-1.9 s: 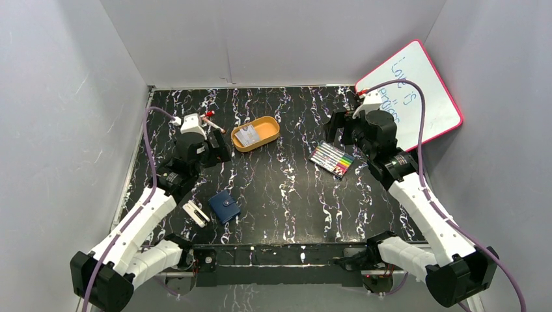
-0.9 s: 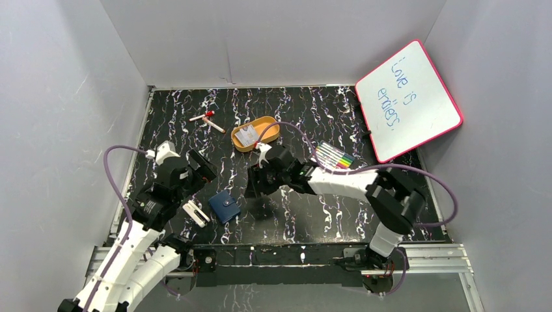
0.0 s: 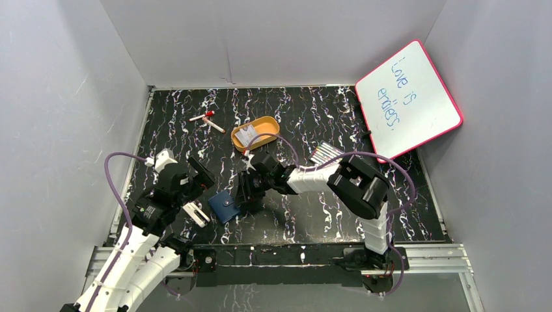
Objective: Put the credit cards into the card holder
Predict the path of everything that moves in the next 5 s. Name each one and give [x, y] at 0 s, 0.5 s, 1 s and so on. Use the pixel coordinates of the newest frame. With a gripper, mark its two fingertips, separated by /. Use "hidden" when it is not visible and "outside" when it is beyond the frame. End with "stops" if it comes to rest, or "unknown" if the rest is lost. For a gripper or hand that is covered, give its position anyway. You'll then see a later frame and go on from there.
blue card holder: [224, 207] [232, 206] [250, 204] [274, 202] [274, 203] [275, 203] [276, 203] stops
robot's left gripper: [192, 189]/[213, 174] [192, 190]/[213, 174] [208, 191]/[227, 178] [231, 195]/[248, 185] [242, 200]/[259, 191] [255, 199]/[265, 194] [266, 197]/[268, 196] [265, 197]/[267, 196] [263, 201]/[265, 200] [259, 201]/[268, 195] [273, 194]/[274, 193]
robot's right gripper: [234, 203]/[240, 202] [236, 207]/[236, 207] [266, 199]/[266, 199] [284, 203]/[285, 203] [282, 201]/[288, 201] [276, 195]/[282, 193] [275, 197]/[282, 195] [274, 201]/[283, 197] [279, 199]/[280, 198] stops

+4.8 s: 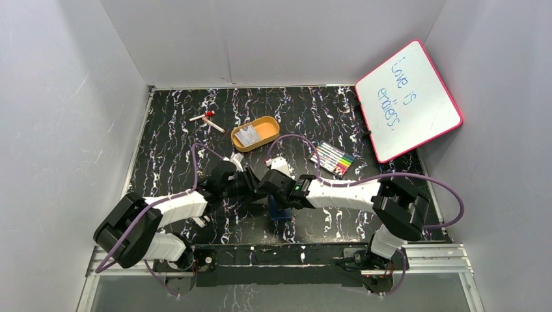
blue card holder: [279, 204] [279, 205] [279, 205] [277, 208] [282, 210] [267, 213] [268, 212] [268, 211] [267, 211] [269, 208] [271, 204]
robot's left gripper: [267, 195]/[272, 191] [275, 198]/[276, 197] [275, 201]/[276, 200] [271, 200]/[273, 199] [262, 194]/[273, 188] [259, 200]/[271, 193] [256, 201]/[265, 198] [259, 202]/[260, 201] [257, 200]/[259, 200] stops
robot's right gripper: [282, 201]/[282, 201] [280, 201]/[280, 201] [285, 200]/[285, 200] [301, 205]/[301, 205] [289, 198]/[289, 198] [273, 198]/[273, 198] [272, 194]/[272, 194] [282, 195]/[282, 195] [272, 197]/[281, 193] [260, 208]/[265, 206] [276, 206]/[282, 205]

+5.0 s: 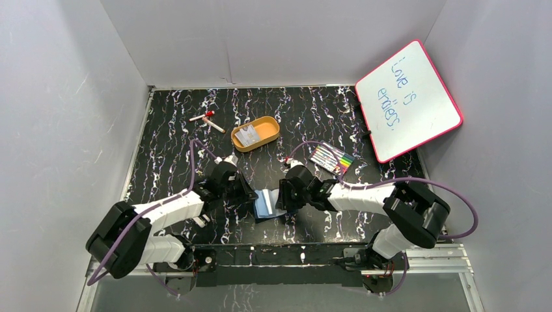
blue card holder: [271, 204] [271, 204] [273, 204] [278, 203] [280, 203] stops
robot's left gripper: [255, 197]/[257, 196] [252, 197]/[257, 195] [255, 203]/[259, 202] [265, 200]/[267, 199] [266, 202]/[270, 200] [268, 202]/[269, 201] stops
robot's right gripper: [276, 206]/[282, 205] [277, 205]/[283, 204] [280, 205]/[286, 204] [283, 205]/[287, 205] [283, 205]/[288, 205] [284, 205]/[290, 205] [271, 194]/[282, 192] [266, 205]/[277, 202] [268, 204]/[273, 202] [271, 202]/[277, 200] [271, 203]/[280, 201]

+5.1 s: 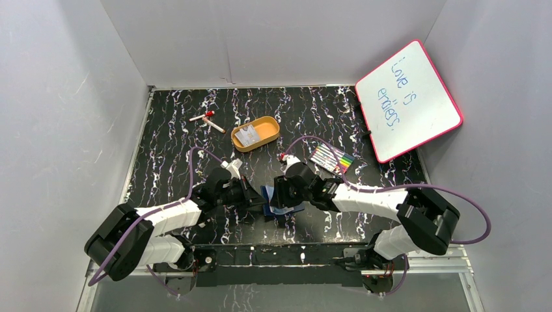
robot's left gripper: [265, 201]/[266, 200] [265, 201]/[266, 200] [259, 199]/[262, 198] [261, 186]/[269, 184] [271, 197]/[274, 196] [264, 204]/[265, 203] [263, 204]/[264, 203] [263, 203]/[264, 203] [266, 201]/[268, 201] stops
robot's right gripper: [271, 203]/[279, 201] [277, 203]/[277, 203] [281, 202]/[281, 202] [283, 202]/[283, 202] [282, 203]/[282, 203] [276, 205]/[278, 205] [270, 206]/[277, 205] [264, 205]/[273, 203] [263, 205]/[273, 203] [270, 206]/[277, 204] [273, 204]/[285, 202]

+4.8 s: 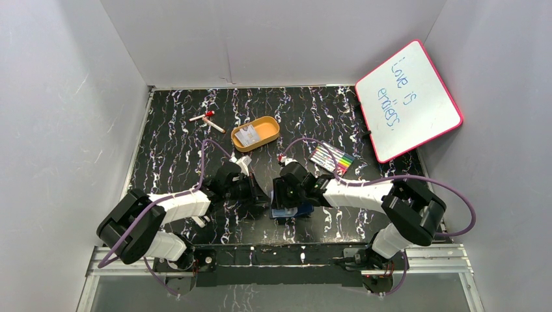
robot's left gripper: [269, 200]/[270, 199] [266, 197]/[267, 196] [261, 197]/[262, 197] [260, 198]/[261, 198] [263, 194]/[265, 194] [275, 194]/[282, 191] [280, 193]/[287, 190] [286, 192]/[288, 191] [284, 193]/[285, 193] [282, 194]/[283, 193] [278, 193]/[279, 192]
robot's right gripper: [273, 206]/[282, 204] [273, 201]/[286, 198] [277, 204]/[288, 200] [282, 201]/[286, 200] [286, 199]/[286, 199] [285, 197]/[285, 197] [287, 199]/[287, 199] [288, 200]/[288, 200] [285, 199]/[289, 199] [281, 206]/[291, 205] [292, 209]/[302, 209]

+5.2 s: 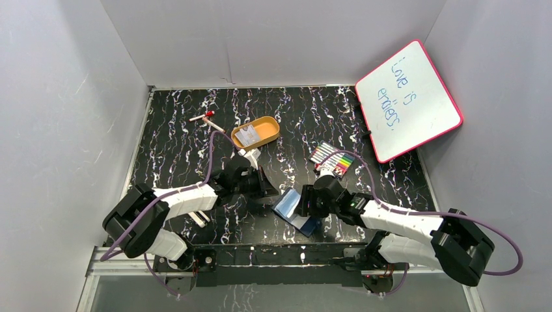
blue card holder: [297, 213] [297, 212] [296, 212] [296, 212] [297, 212] [299, 212] [300, 211] [293, 206] [283, 197] stops
robot's left gripper: [277, 193]/[278, 193] [278, 198]/[283, 196] [270, 200]/[280, 198] [276, 202]/[286, 200] [285, 205]/[287, 204] [288, 202]/[290, 201] [287, 203]/[289, 203] [279, 198]/[280, 198] [265, 194]/[266, 194] stops
robot's right gripper: [295, 211]/[306, 211] [300, 210]/[308, 211] [301, 209]/[306, 210] [300, 210]/[305, 210] [300, 210]/[305, 209] [299, 210]/[304, 209] [298, 210]/[304, 209] [292, 203]/[304, 202] [281, 191]/[292, 191] [269, 193]/[279, 193] [266, 194]/[273, 194]

